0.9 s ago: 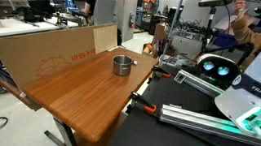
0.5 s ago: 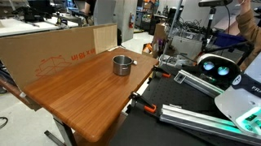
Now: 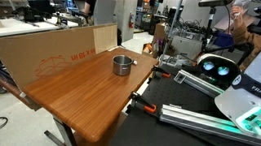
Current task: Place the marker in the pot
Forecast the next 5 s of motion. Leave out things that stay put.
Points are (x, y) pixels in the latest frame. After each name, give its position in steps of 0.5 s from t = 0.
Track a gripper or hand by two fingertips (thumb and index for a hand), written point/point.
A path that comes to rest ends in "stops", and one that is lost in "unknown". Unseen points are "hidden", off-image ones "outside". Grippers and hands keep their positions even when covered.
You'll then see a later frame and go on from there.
black and white marker: (128, 60) (128, 60) (128, 60) (128, 60) (128, 60) (128, 60) (129, 60) (129, 57) (125, 51) (122, 45) (120, 38)
operator's hand: (236, 8)/(241, 9) (233, 24)/(237, 24) (232, 35)/(236, 36) (234, 40)/(239, 40) (237, 43)/(241, 44) (236, 44)/(241, 45) (235, 44)/(240, 46) (237, 40)/(242, 42) (245, 28)/(250, 30) (252, 17)/(258, 18) (256, 13)/(259, 15)
gripper: (160, 3)/(152, 6) (142, 22)/(134, 25) (132, 37)/(124, 40) (129, 48)/(122, 51) (129, 54)/(121, 58) (130, 58)/(123, 62) (129, 59)/(126, 61) (128, 59)/(127, 60) (126, 53)/(125, 54) (120, 43)/(119, 45) (119, 34)/(116, 35)

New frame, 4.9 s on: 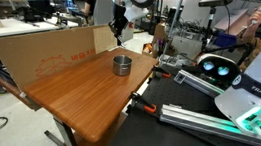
black and white marker: (120, 39) (119, 38) (116, 42) (114, 45) (112, 49) (113, 54) (116, 59) stops
gripper: (118, 36)/(116, 37) (117, 33)/(115, 34) (113, 37)/(111, 38) (108, 39)/(106, 41) (106, 44)/(104, 46) (110, 52)/(109, 54) (112, 53)/(110, 58) (115, 48)/(110, 59) (115, 42)/(108, 52) (117, 30)/(109, 40) (118, 31)/(110, 41)

